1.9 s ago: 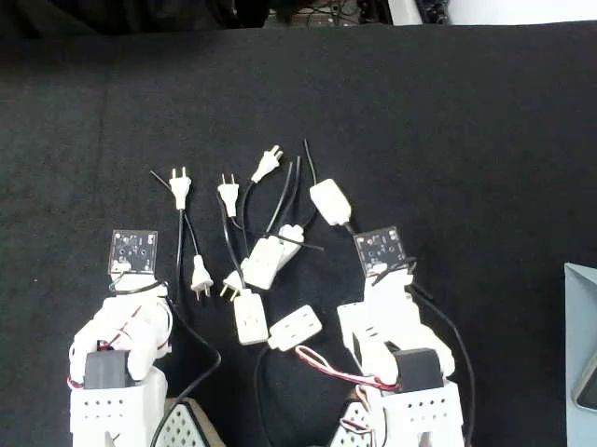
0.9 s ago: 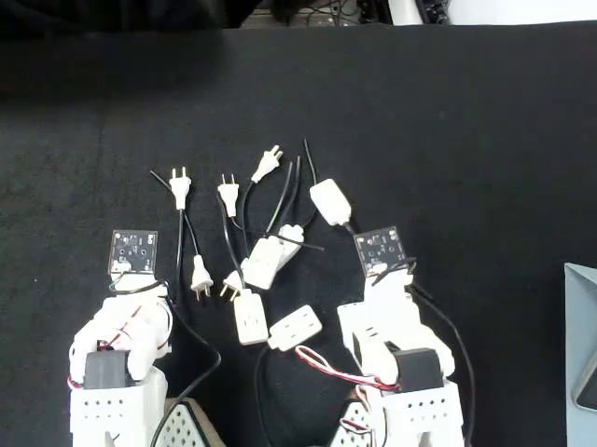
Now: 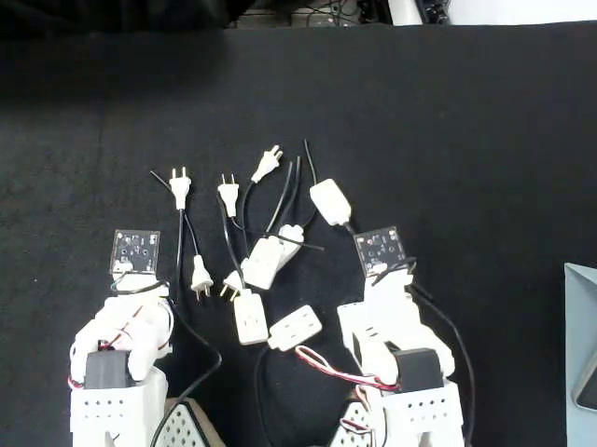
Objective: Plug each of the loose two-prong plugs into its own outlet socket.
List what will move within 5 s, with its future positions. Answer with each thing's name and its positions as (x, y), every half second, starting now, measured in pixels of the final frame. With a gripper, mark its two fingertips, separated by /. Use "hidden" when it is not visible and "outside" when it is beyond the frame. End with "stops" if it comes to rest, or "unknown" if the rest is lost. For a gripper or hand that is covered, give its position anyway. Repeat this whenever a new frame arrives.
white outlet socket: (263, 263) (263, 263) (263, 263) (263, 263) (263, 263) (263, 263) (263, 263) hidden hidden (287, 287) (286, 288)
left gripper: (150, 312)/(141, 312) (136, 310)/(127, 311) (130, 309)/(120, 311) stops
right gripper: (369, 303)/(379, 301) (369, 303)/(379, 301) (381, 287)/(394, 284) (322, 257)/(341, 249) (262, 226)/(288, 214) (236, 223)/(266, 208) (232, 237)/(264, 222) (233, 251)/(269, 237) (236, 251)/(278, 240) (238, 251)/(277, 246) (237, 253)/(257, 249)

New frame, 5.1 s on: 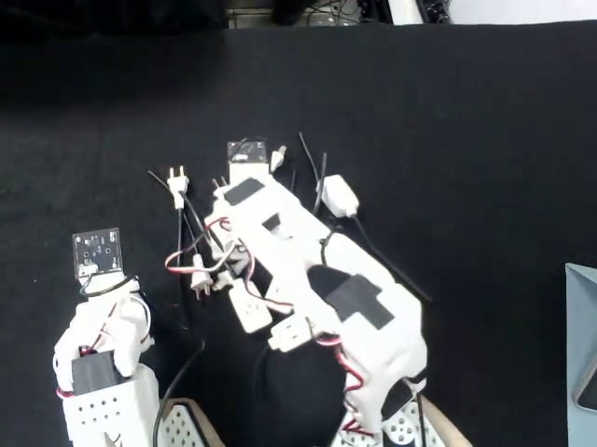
white two-prong plug: (226, 278) (229, 277) (214, 226) (249, 203) (325, 220) (351, 278) (347, 289) (347, 291) (345, 291) (347, 294) (346, 304)
white two-prong plug: (224, 197) (211, 186) (193, 166) (190, 145) (208, 149) stops
white two-prong plug: (275, 161) (274, 157) hidden hidden (164, 220) (166, 226) stops
white outlet socket: (249, 305) (255, 303) (260, 254) (260, 212) stops
right gripper: (237, 253)/(252, 250) (235, 240)/(245, 237) (215, 188)/(225, 183) (245, 150)/(257, 145) (322, 168)/(333, 165) (336, 241)/(348, 237) (330, 267)/(344, 262) (330, 268)/(351, 261) (329, 277)/(356, 268) (335, 287)/(359, 276) (332, 298)/(355, 288)

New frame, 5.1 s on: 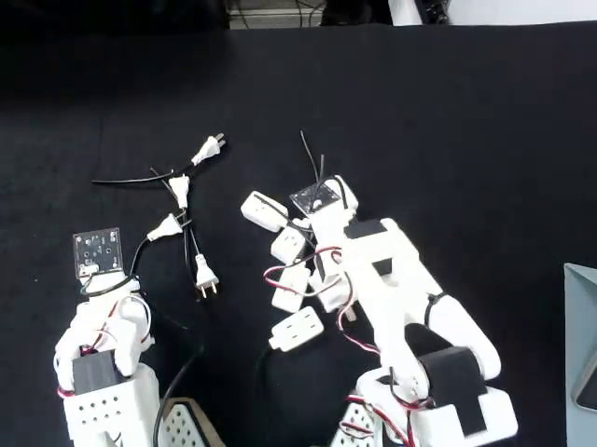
white two-prong plug: (345, 306) (346, 318) (349, 322) (349, 325) (338, 316) (310, 290) (281, 264) (234, 275) (240, 282) hidden (369, 213)
left gripper: (129, 309)/(119, 311) (129, 309)/(119, 311) (128, 309)/(119, 311) (126, 309)/(117, 311) (127, 295)/(118, 297) (134, 259)/(124, 260) (140, 222)/(129, 224) (206, 213)/(170, 211) (238, 239)/(198, 229) (215, 227)/(172, 214) (263, 308)/(220, 291)
right gripper: (331, 300)/(354, 291) (334, 311)/(354, 303) (337, 315)/(355, 306) (338, 318)/(356, 310) (328, 314)/(346, 305) (302, 294)/(320, 284) (276, 274)/(293, 262) (229, 285)/(246, 270) (235, 291)/(252, 276) (285, 263)/(304, 251) (362, 219)/(382, 215)

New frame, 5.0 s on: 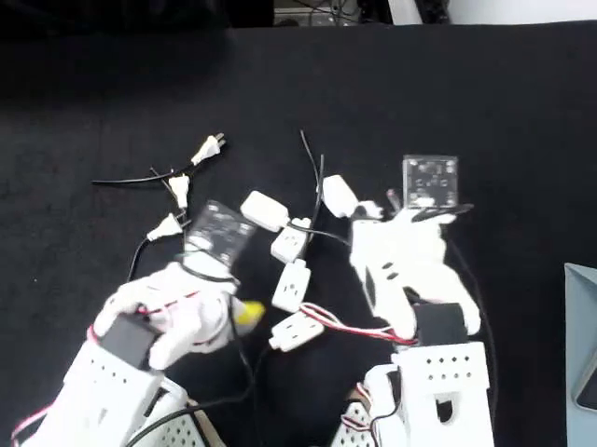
white two-prong plug: (369, 213) (383, 210) (383, 210) (383, 210) (374, 214) (368, 217) (368, 217) (362, 220) hidden hidden (258, 258)
white outlet socket: (297, 329) (297, 329) (293, 323) hidden hidden hidden hidden (242, 283) stops
white outlet socket: (291, 286) hidden hidden (277, 277) (276, 277) (283, 281) (299, 289) (299, 289) (299, 289) (299, 289) hidden
left gripper: (263, 308)/(220, 291) (304, 366)/(264, 324) (303, 340)/(276, 311) (262, 318)/(233, 294) (252, 300)/(225, 279) (251, 294)/(225, 273) (267, 306)/(239, 282) (252, 294)/(219, 269) (232, 288)/(191, 271) (201, 282)/(153, 279) (171, 276)/(121, 284)
right gripper: (362, 219)/(382, 215) (375, 214)/(395, 213) (375, 214)/(395, 213) (375, 214)/(395, 213) (366, 219)/(385, 217) (360, 223)/(380, 219) (360, 223)/(380, 219) (354, 227)/(374, 222) (328, 238)/(347, 231) (289, 254)/(307, 243) (252, 267)/(268, 254)

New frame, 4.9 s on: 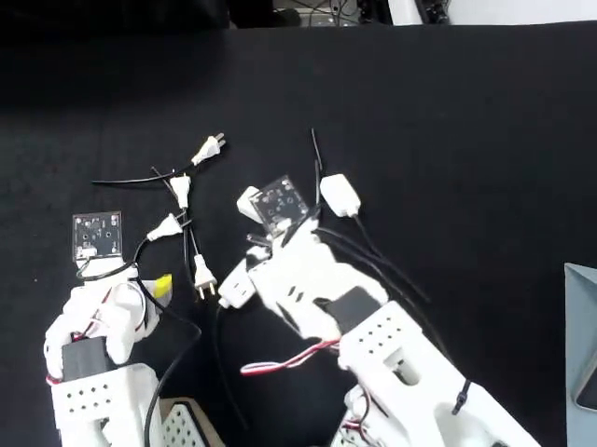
white two-prong plug: (258, 257) (256, 263) (252, 267) (248, 269) (243, 266) (240, 263) hidden hidden hidden hidden hidden
right gripper: (253, 266)/(269, 253) (250, 271)/(266, 258) (246, 275)/(262, 262) (243, 278)/(259, 265) (239, 274)/(255, 261) (235, 271)/(251, 258) (235, 269)/(251, 256) (234, 266)/(250, 253) (235, 266)/(251, 253) (241, 269)/(257, 256) (244, 266)/(261, 254)

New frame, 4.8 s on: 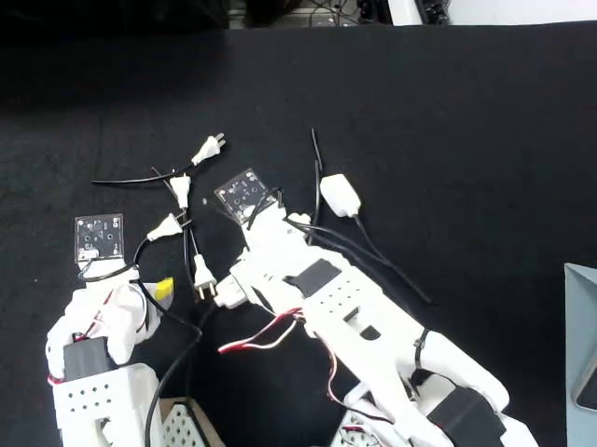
white outlet socket: (240, 287) (239, 291) (239, 291) (239, 291) (240, 293) (240, 298) (237, 301) (259, 253) (300, 175) (332, 144) (358, 144)
right gripper: (243, 269)/(260, 257) (245, 262)/(262, 250) (254, 271)/(271, 260) (257, 277)/(273, 265) (255, 280)/(271, 269) (250, 288)/(267, 276) (244, 290)/(261, 277) (268, 243)/(286, 233) (312, 169)/(331, 163) (343, 140)/(363, 137) (367, 142)/(386, 140)

